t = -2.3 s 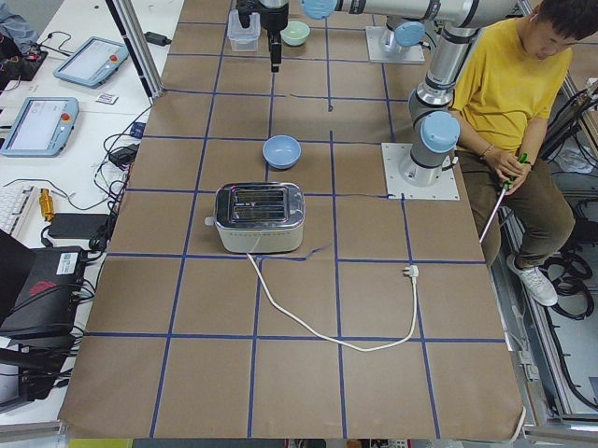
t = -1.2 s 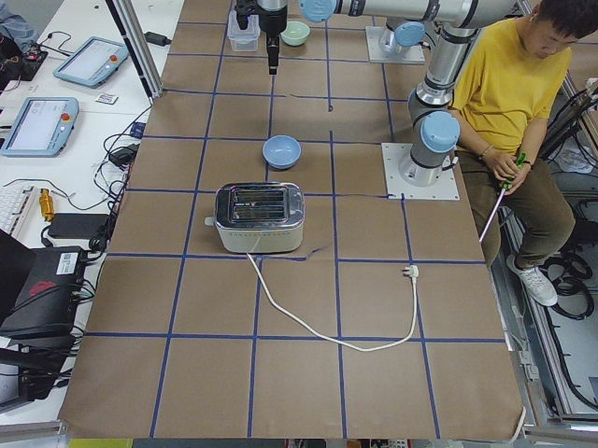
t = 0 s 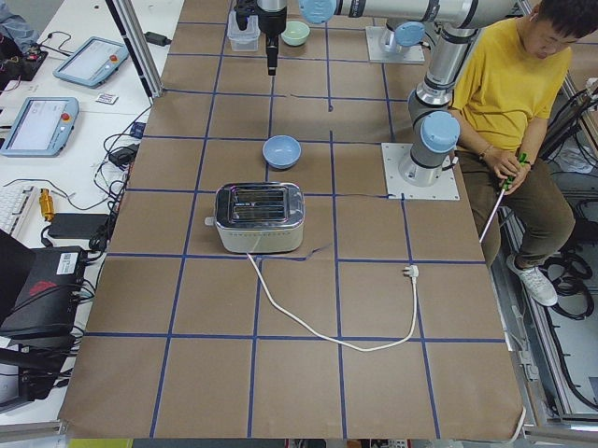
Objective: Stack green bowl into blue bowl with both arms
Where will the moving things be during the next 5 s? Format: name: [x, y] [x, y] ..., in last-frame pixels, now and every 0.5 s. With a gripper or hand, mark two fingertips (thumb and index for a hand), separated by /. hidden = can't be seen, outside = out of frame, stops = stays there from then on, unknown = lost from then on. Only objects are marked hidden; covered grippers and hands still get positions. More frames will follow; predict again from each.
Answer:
blue bowl: [281, 152] [281, 152] [281, 152] [281, 150] [280, 144] [280, 136] [284, 103] [289, 90] [295, 89] stops
left gripper: [272, 76]/[273, 69] [270, 86]/[271, 80] [275, 133]/[276, 126] [278, 160]/[278, 153] [277, 157]/[277, 152] [276, 151]/[276, 148] [284, 117]/[284, 113] [290, 104]/[290, 99] [296, 102]/[295, 97] [285, 94]/[284, 89] [273, 86]/[271, 80]
hand on the left: [520, 165]/[516, 175] [520, 165]/[516, 176] [519, 166]/[515, 177] [518, 166]/[514, 177] [519, 167]/[516, 178] [520, 167]/[517, 178] [524, 168]/[520, 178] [528, 150]/[528, 160] [532, 122]/[537, 131] [502, 140]/[505, 148] [469, 162]/[467, 171]

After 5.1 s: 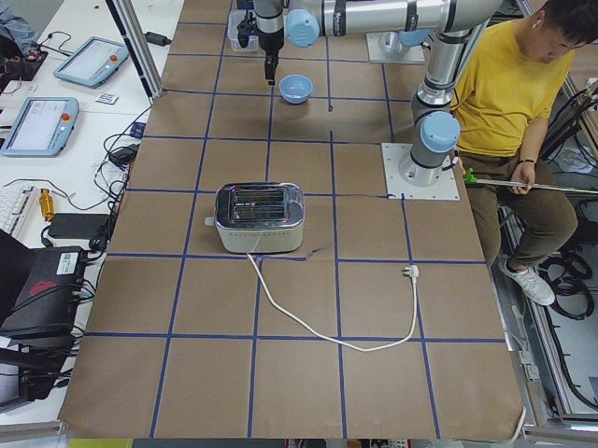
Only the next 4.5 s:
green bowl: hidden [296, 59] [298, 64] [300, 75] [299, 80] [296, 85] stops
right gripper: outside [286, 67]/[289, 63] [287, 73]/[290, 69] [290, 84]/[293, 79] [285, 86]/[290, 79] [277, 87]/[286, 77] [276, 76]/[284, 67] [276, 62]/[282, 55] [276, 48]/[281, 42] [276, 47]/[280, 41]
hand on the left: [464, 165]/[462, 174] [462, 161]/[460, 169] [460, 157]/[458, 166] [460, 155]/[457, 164] [461, 153]/[457, 162] [462, 152]/[458, 160] [490, 159]/[488, 167] [525, 169]/[525, 177] [560, 179]/[563, 187] [572, 182]/[577, 190]
hand on the right: [524, 182]/[517, 192] [524, 182]/[515, 192] [522, 181]/[514, 192] [521, 179]/[513, 191] [520, 179]/[512, 191] [519, 179]/[511, 191] [517, 178]/[510, 190] [514, 176]/[508, 189] stops

